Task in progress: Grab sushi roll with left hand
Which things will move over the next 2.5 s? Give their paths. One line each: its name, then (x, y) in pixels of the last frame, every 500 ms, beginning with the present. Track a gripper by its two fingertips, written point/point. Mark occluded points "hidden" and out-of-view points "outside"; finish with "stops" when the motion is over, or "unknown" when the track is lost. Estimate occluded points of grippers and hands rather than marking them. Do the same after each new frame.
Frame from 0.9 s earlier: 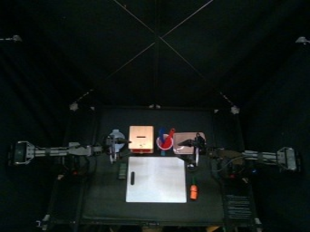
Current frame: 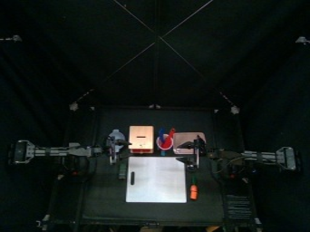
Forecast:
robot's left gripper: (131, 145)/(131, 156) (131, 153)/(132, 162) (125, 160)/(129, 165) (120, 163)/(128, 165) (117, 169)/(127, 170) (120, 170)/(130, 171)

